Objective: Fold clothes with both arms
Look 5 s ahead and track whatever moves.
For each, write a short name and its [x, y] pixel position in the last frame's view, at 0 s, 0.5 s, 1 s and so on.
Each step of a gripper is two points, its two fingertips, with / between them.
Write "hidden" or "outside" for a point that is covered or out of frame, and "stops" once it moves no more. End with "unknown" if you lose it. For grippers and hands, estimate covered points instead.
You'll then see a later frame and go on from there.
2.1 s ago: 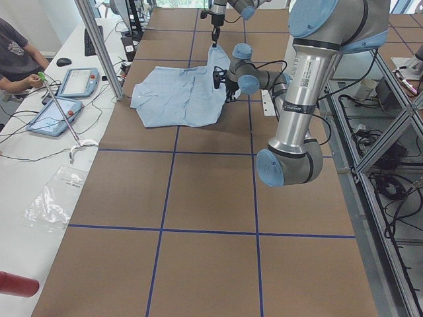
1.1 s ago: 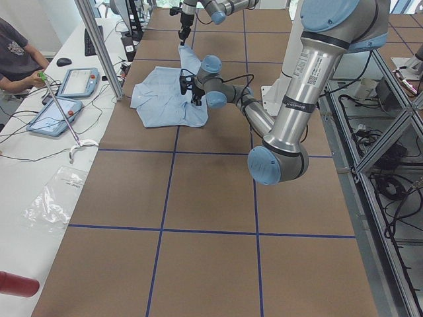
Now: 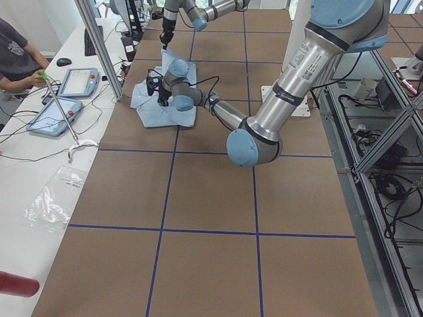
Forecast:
light blue shirt: [166, 94] [165, 94] [165, 94] [165, 95] [165, 96] [165, 96] [165, 96] [165, 96] [165, 96] [165, 96] [178, 89]
robot's left gripper: [157, 102]/[157, 102] [153, 109]/[153, 108] [151, 114]/[151, 114] [151, 116]/[151, 111] [152, 119]/[150, 105] [152, 117]/[150, 101] stops
robot's right gripper: [163, 51]/[164, 51] [159, 54]/[159, 54] [158, 57]/[158, 57] [159, 59]/[160, 59] [162, 60]/[167, 57] [181, 67]/[185, 62] [188, 71]/[191, 66] [187, 68]/[190, 65] [187, 69]/[189, 65] [188, 69]/[189, 67] [198, 62]/[198, 62]

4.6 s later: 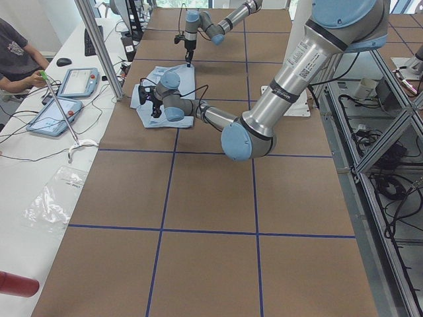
light blue shirt: [165, 96] [181, 87] [197, 79] [209, 75] [216, 76] [221, 76] [220, 76] [219, 77] [219, 77] [219, 77] [213, 80]
robot's left gripper: [153, 115]/[151, 100] [154, 116]/[152, 100] [156, 115]/[154, 100] [157, 115]/[155, 99] [162, 110]/[160, 94] [194, 100]/[190, 85] [213, 104]/[208, 92] [212, 105]/[208, 93] [211, 106]/[207, 95] [211, 105]/[207, 97] [208, 101]/[207, 101]
robot's right gripper: [189, 68]/[189, 68] [202, 59]/[202, 59] [228, 53]/[228, 53] [257, 54]/[257, 54] [259, 61]/[257, 60] [236, 55]/[234, 52] [228, 49]/[227, 47] [228, 49]/[226, 47] stops

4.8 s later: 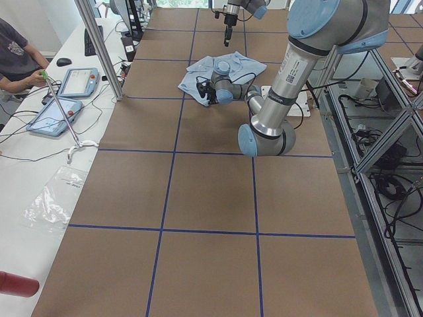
light blue shirt: [219, 77] [208, 83] [197, 90] [189, 95] [186, 97] stops
robot's left gripper: [209, 104]/[208, 100] [197, 101]/[197, 101] [164, 103]/[164, 103] [146, 104]/[146, 104] [144, 107]/[143, 99] [153, 113]/[154, 99] [169, 120]/[171, 104] [172, 122]/[173, 107] stops
robot's right gripper: [226, 48]/[225, 45] [223, 48]/[223, 46] [220, 49]/[220, 46] [219, 49]/[219, 46] [217, 50]/[217, 48] [209, 59]/[209, 55] [199, 74]/[199, 67] [196, 93]/[194, 84] [199, 102]/[196, 92] [200, 103]/[198, 96] [200, 104]/[198, 97]

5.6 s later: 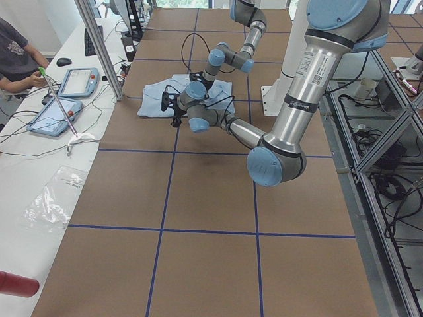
robot's left gripper: [172, 124]/[173, 109] [172, 124]/[173, 108] [172, 122]/[173, 106] [171, 118]/[172, 103] [172, 118]/[173, 103] [172, 118]/[173, 103] [174, 116]/[175, 100] [197, 107]/[196, 91] [223, 108]/[219, 94] [230, 113]/[225, 100] [233, 113]/[228, 102]
robot's right gripper: [200, 102]/[199, 100] [199, 101]/[198, 100] [195, 95]/[195, 95] [195, 81]/[195, 80] [200, 73]/[200, 73] [201, 74]/[200, 71] [201, 75]/[200, 66] [203, 71]/[203, 63] [207, 69]/[208, 62] stops

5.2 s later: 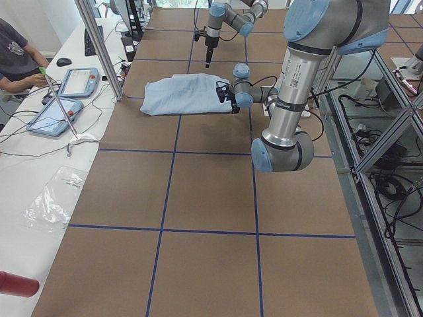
robot's left gripper: [233, 113]/[228, 102] [231, 111]/[228, 104] [229, 109]/[227, 105] [227, 106]/[226, 105] stops
robot's right gripper: [207, 68]/[208, 62] [207, 68]/[208, 62] [207, 68]/[208, 62] [208, 69]/[210, 63] [221, 81]/[225, 74] [224, 86]/[230, 80] [223, 88]/[229, 82] [222, 89]/[229, 82] [223, 89]/[230, 83] [225, 89]/[229, 85] [225, 87]/[225, 86]

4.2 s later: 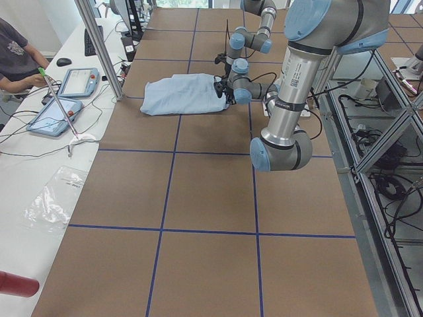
light blue shirt: [186, 95] [186, 95] [186, 95] [190, 94] [199, 94] [207, 94] [204, 95] [200, 97] [197, 97] [195, 98] [192, 99]
robot's left gripper: [227, 103]/[226, 103] [226, 103]/[226, 103] [226, 103]/[226, 103] [228, 98]/[228, 97] [242, 89]/[242, 89] [253, 86]/[253, 86] [238, 85]/[238, 84] [207, 94]/[207, 94] [191, 97]/[191, 96] [183, 98]/[183, 98] [176, 102]/[176, 102]
robot's right gripper: [224, 89]/[230, 83] [225, 88]/[227, 86] [224, 86]/[225, 86] [226, 81]/[226, 81] [236, 75]/[236, 75] [246, 74]/[246, 74] [230, 71]/[230, 71] [208, 70]/[208, 70] [192, 73]/[192, 73] [185, 78]/[185, 78] [182, 80]/[182, 80]

